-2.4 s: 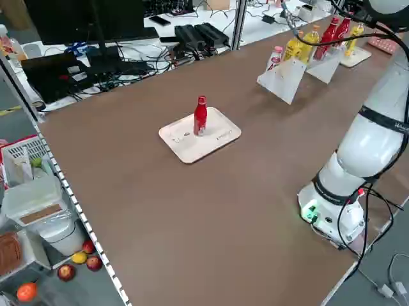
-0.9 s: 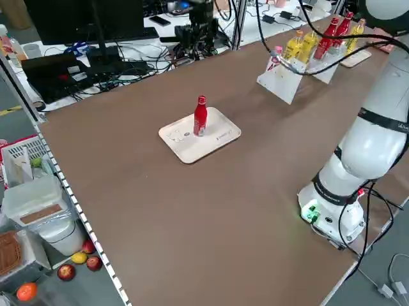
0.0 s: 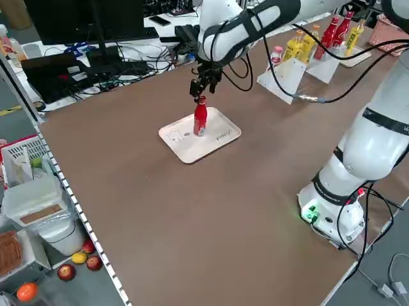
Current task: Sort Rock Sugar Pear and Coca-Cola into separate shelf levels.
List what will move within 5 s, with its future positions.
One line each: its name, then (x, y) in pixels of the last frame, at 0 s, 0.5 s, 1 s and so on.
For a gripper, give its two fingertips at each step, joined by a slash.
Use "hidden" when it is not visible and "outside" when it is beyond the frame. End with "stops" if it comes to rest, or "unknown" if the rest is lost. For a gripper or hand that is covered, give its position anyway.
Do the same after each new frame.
red Coca-Cola bottle: (201, 117) (201, 117) (201, 117) (201, 117) (213, 97) (228, 72) (255, 52) (290, 34) (307, 33) (315, 36) (313, 40)
left black gripper: (196, 100)/(212, 91) (197, 102)/(211, 94) (199, 103)/(210, 98) (200, 103)/(207, 99) (212, 81)/(219, 78) (228, 53)/(235, 50) (256, 31)/(263, 29) (293, 13)/(300, 11) (311, 12)/(318, 10) (319, 15)/(326, 13) (318, 20)/(325, 18)

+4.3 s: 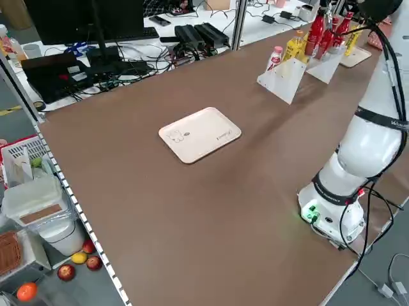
red Coca-Cola bottle: (315, 34) (314, 38) (313, 42) stops
yellow pear drink bottle: (354, 38) (353, 34) (352, 30) hidden hidden hidden hidden hidden hidden (318, 33) (321, 35)
left black gripper: (319, 13)/(326, 11) (318, 18)/(325, 16) (318, 23)/(325, 20) (318, 26)/(325, 23) (317, 27)/(326, 24) (300, 24)/(309, 21) (279, 21)/(288, 17) (258, 17)/(266, 13) (241, 18)/(251, 12) (228, 18)/(240, 12) outside
right black gripper: (359, 24)/(366, 21) (357, 19)/(364, 17) (356, 15)/(363, 12) outside outside outside outside outside outside (321, 17)/(328, 14) (325, 19)/(332, 16)

